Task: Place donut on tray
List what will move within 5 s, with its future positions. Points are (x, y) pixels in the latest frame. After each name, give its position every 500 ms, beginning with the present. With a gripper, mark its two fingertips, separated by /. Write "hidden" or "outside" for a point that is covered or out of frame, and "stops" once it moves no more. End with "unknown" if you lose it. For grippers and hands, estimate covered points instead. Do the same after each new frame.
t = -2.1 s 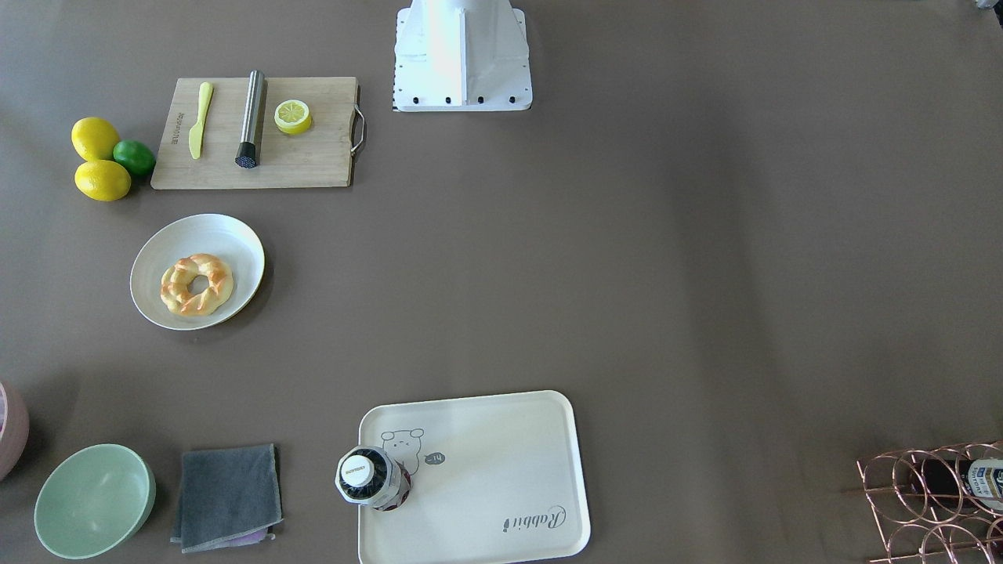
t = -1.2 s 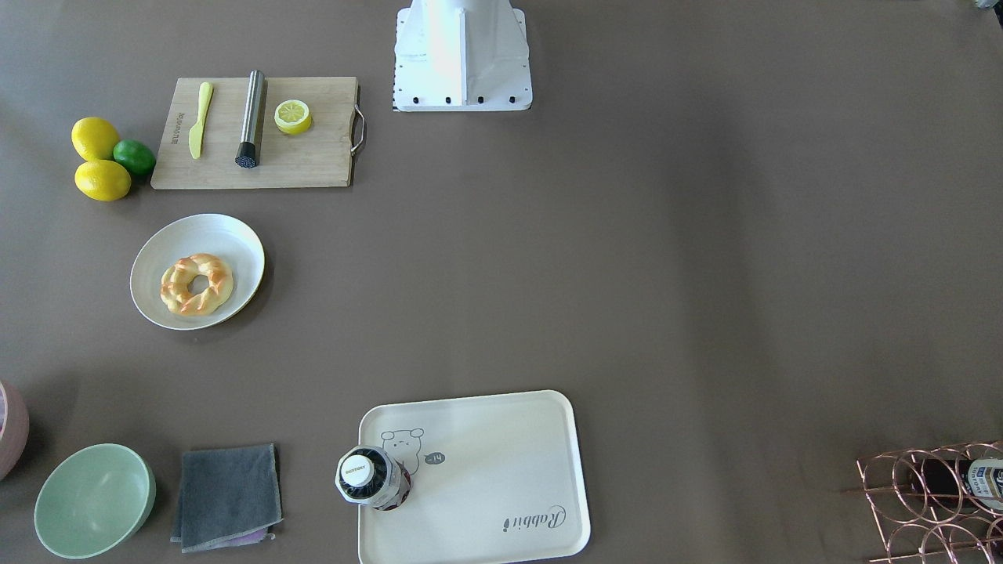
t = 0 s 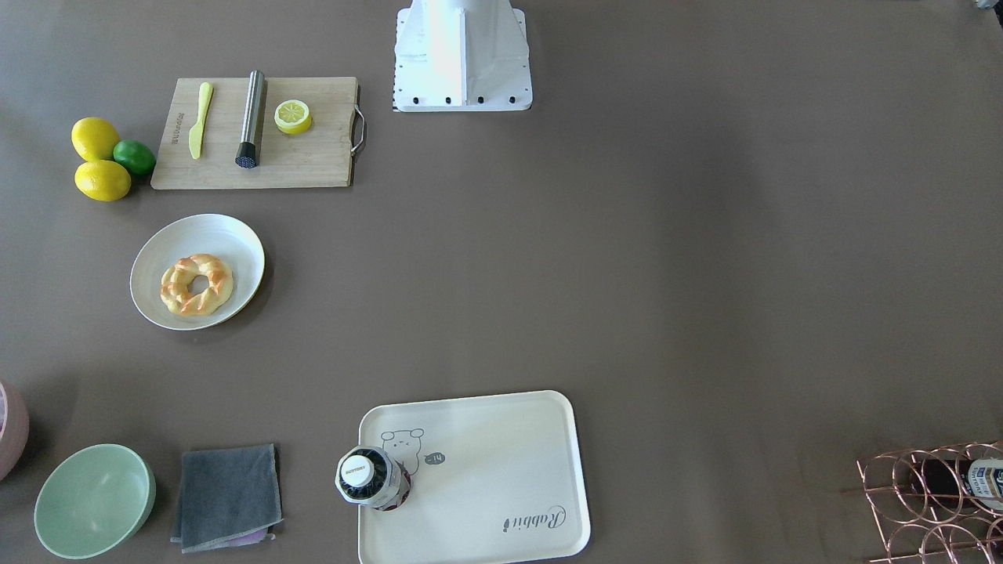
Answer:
robot's left gripper: outside outside outside outside outside (981, 315)/(925, 301) (852, 312)/(796, 301) (815, 304)/(759, 292) (814, 303)/(758, 291) (813, 299)/(756, 285) (813, 295)/(756, 281)
robot's right gripper: outside outside outside outside outside outside (124, 287)/(69, 291) (178, 289)/(128, 290) (159, 280)/(111, 281) (141, 280)/(112, 281) (143, 283)/(128, 283)

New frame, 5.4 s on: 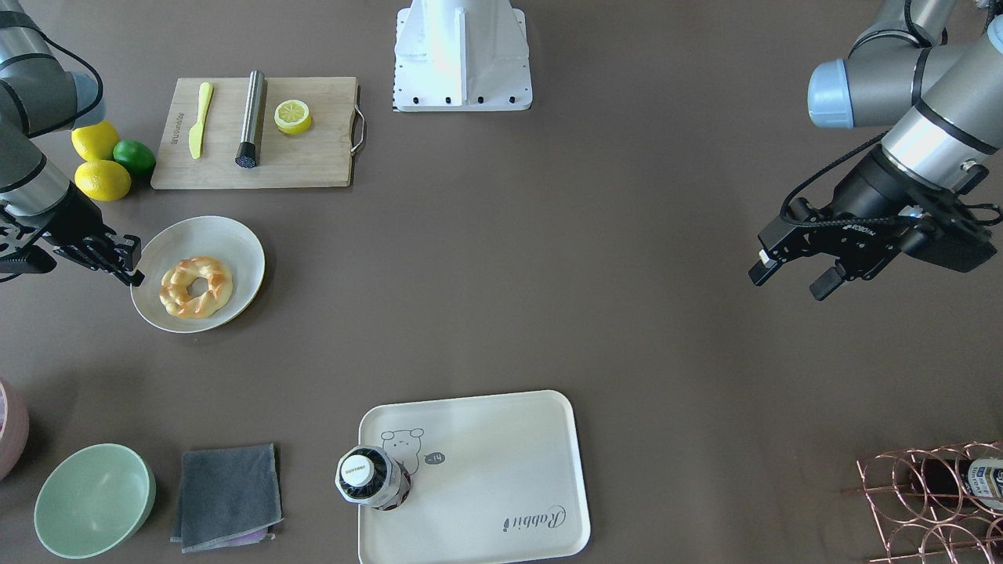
white round plate: (197, 274) (228, 269) (258, 265) (305, 263) (422, 250) (559, 209) (585, 201) (598, 200) (601, 204) stops
golden twisted donut: (196, 288) (225, 285) (254, 281) (299, 281) (411, 269) (543, 228) (570, 219) (582, 217) (584, 220) stops
robot's left gripper: (812, 295)/(756, 281) (810, 293)/(753, 277) (791, 288)/(735, 273) (692, 273)/(638, 259) (680, 266)/(627, 251) (692, 249)/(641, 234) (706, 226)/(661, 211) (683, 215)/(657, 207) (670, 208)/(646, 200) (664, 201)/(661, 201) (666, 202)/(664, 202)
robot's right gripper: (142, 283)/(136, 283) (145, 280)/(143, 280) (178, 262)/(177, 262) (276, 267)/(274, 267) (413, 238)/(411, 238) (501, 192)/(498, 192) (526, 185)/(523, 185) (528, 188)/(526, 188) (530, 192)/(528, 192) stops

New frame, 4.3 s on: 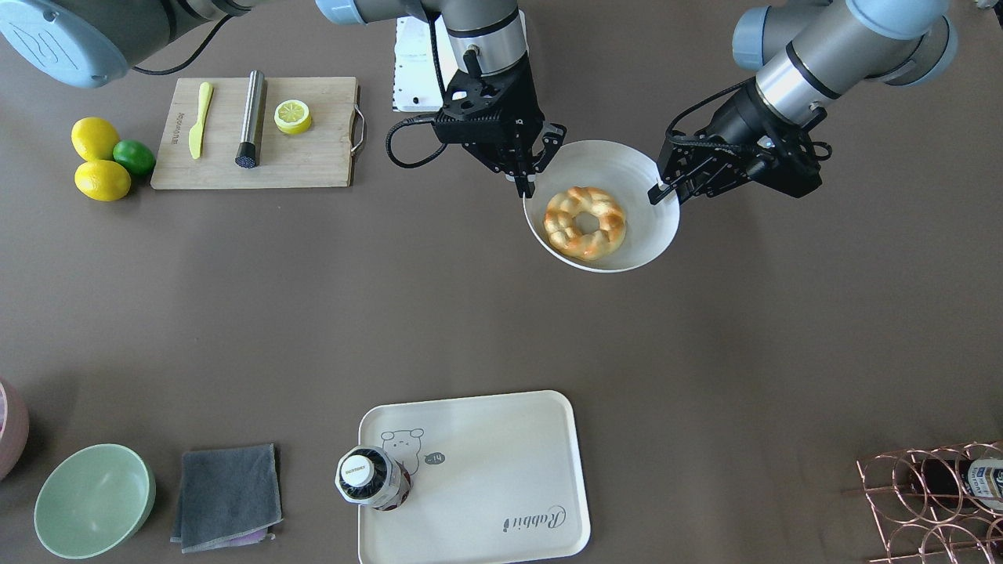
white round plate: (602, 207) (604, 206) (601, 211) (595, 222) (582, 269) (569, 336) (547, 479) (515, 473) (505, 468) stops
golden twisted donut: (585, 222) (587, 222) (584, 230) (578, 242) (566, 290) (554, 357) (539, 502) (506, 495) (495, 490) stops
robot's left gripper: (664, 203)/(657, 201) (666, 202)/(664, 201) (666, 204)/(664, 203) (656, 217)/(653, 217) (637, 281)/(635, 281) (631, 368)/(629, 369) (596, 430)/(594, 431) (554, 421)/(552, 423) (552, 417)/(543, 422) (600, 414)/(557, 436) (698, 388)/(646, 401)
robot's right gripper: (529, 194)/(527, 194) (530, 193)/(527, 193) (554, 176)/(513, 179) (561, 162)/(496, 167) (541, 178)/(476, 180) (497, 190)/(434, 190) (492, 189)/(428, 189) (490, 190)/(426, 190) (487, 190)/(424, 189) (486, 191)/(423, 190) (434, 221)/(368, 214)

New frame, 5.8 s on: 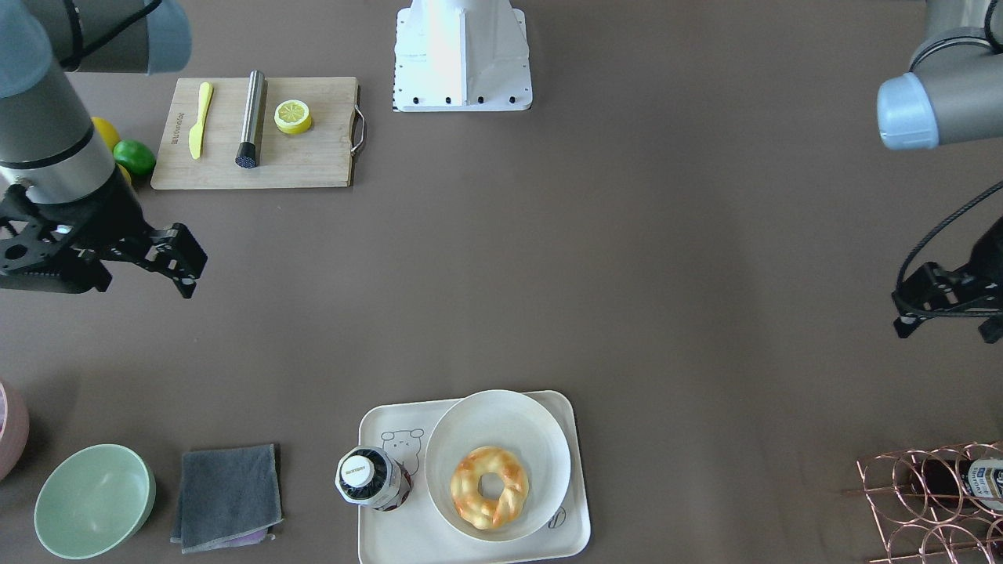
robot's left gripper: outside/(961, 319) outside outside outside outside outside outside stops
robot's right gripper: (155, 293)/(74, 289) outside outside outside outside outside outside stops

